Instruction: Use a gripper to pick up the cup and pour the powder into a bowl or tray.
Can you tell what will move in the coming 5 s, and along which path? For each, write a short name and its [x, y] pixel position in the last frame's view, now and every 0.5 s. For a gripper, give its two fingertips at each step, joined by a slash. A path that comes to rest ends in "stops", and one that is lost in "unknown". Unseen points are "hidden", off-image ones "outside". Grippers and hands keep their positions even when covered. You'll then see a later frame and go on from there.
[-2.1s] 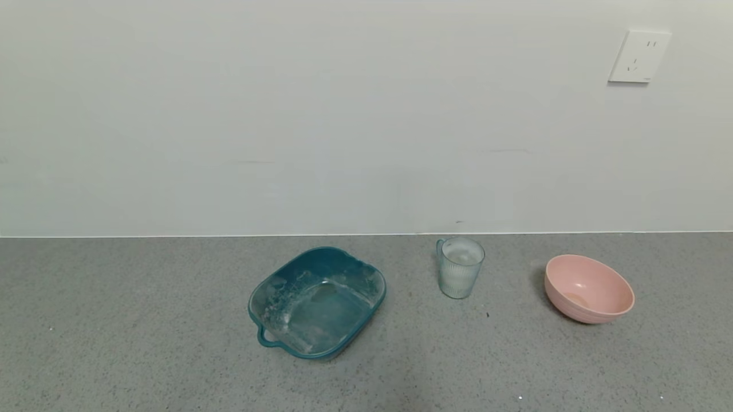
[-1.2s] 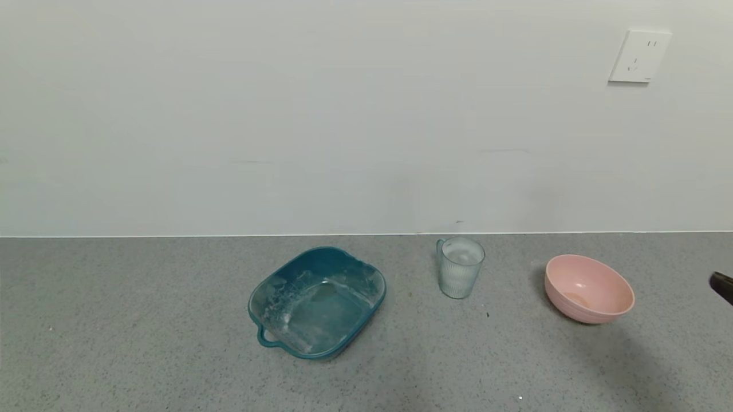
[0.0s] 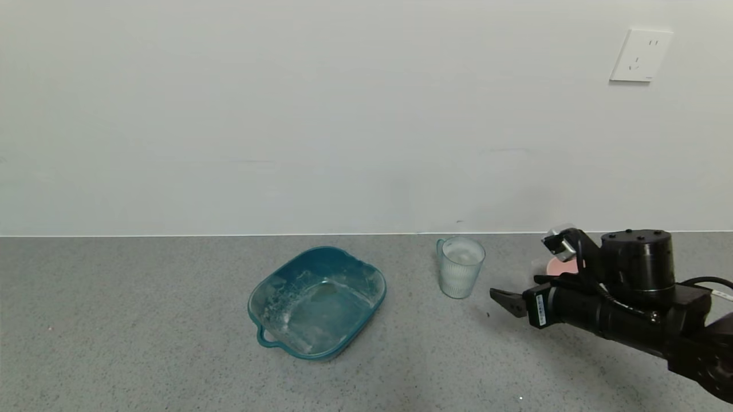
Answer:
robot's right gripper: [496, 293]/[538, 279] [473, 294]/[510, 281] [463, 298]/[499, 283] [456, 293]/[490, 276] [448, 284]/[482, 268] [444, 280]/[477, 264] [442, 278]/[475, 262] [440, 275]/[473, 260] [441, 272]/[468, 260] stops

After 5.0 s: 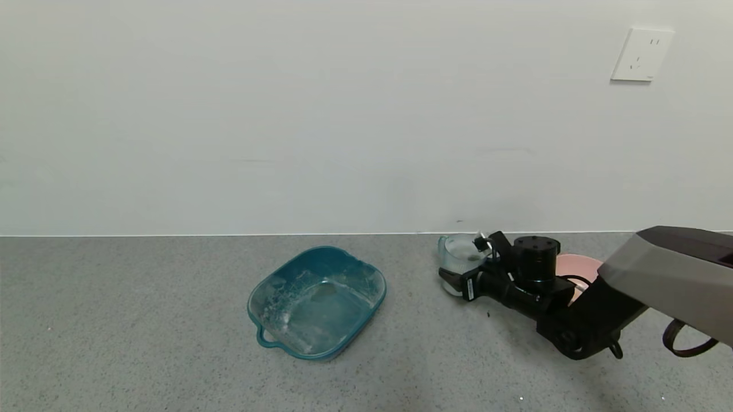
clear ribbed cup with handle: [462, 264] [478, 243] [517, 214] [569, 217] [622, 220] [636, 226] [645, 233] [644, 239] [639, 246] [635, 252] [626, 253]
robot's right gripper: [443, 270]/[469, 258] [456, 250]/[484, 238] [491, 221]/[523, 211] [540, 214]/[575, 203] [593, 229]/[631, 214] [619, 243]/[656, 223] [631, 252]/[665, 226] [641, 265]/[669, 233] [641, 268]/[661, 232] [641, 273]/[651, 234] [640, 269]/[642, 229]

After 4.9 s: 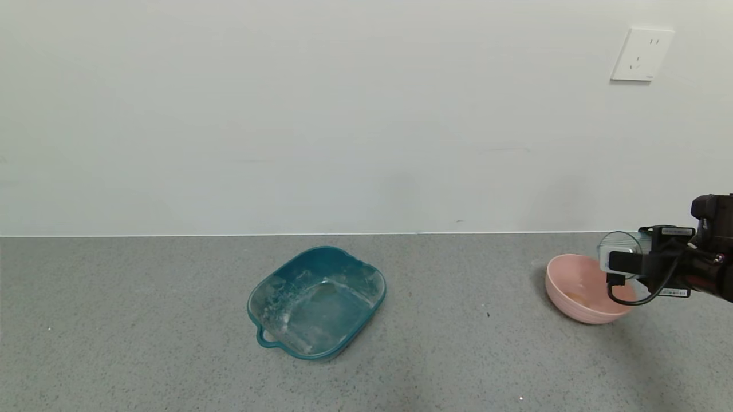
clear ribbed cup with handle: [628, 254] [620, 252] [616, 253] [614, 254] [614, 254] [615, 254] [618, 252] [627, 255] [640, 258] [662, 251] [652, 233]
robot's right gripper: [640, 272]/[643, 233] [638, 266]/[635, 227] [636, 268]/[629, 229] [636, 269]/[627, 231] [637, 269]/[627, 231] [638, 269]/[628, 231] [640, 267]/[632, 228] [646, 270]/[641, 230] [654, 277]/[660, 237] [663, 276]/[686, 237] [643, 257]/[682, 227]

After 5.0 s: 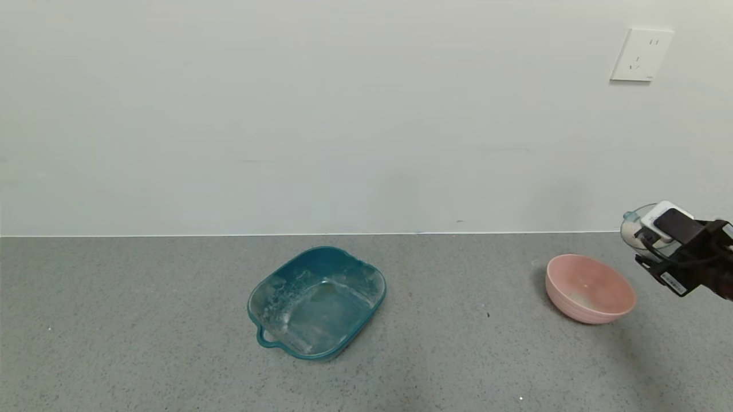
clear ribbed cup with handle: [652, 233] [618, 235] [562, 235] [513, 236] [487, 243] [474, 249] [467, 255] stops
robot's right gripper: [643, 257]/[682, 227] [599, 247]/[644, 229] [534, 241]/[576, 230] [484, 236]/[522, 230] [461, 245]/[495, 242] [450, 251]/[482, 249] [443, 256]/[475, 253] [441, 258]/[477, 254] [445, 265]/[485, 260] [464, 261]/[509, 253] [526, 255]/[582, 242]

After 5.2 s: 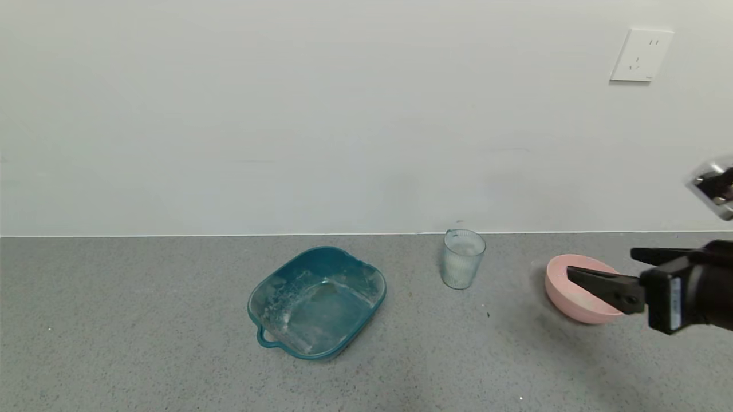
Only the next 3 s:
robot's right gripper: [568, 268]/[628, 250] [729, 346]/outside outside outside outside outside outside

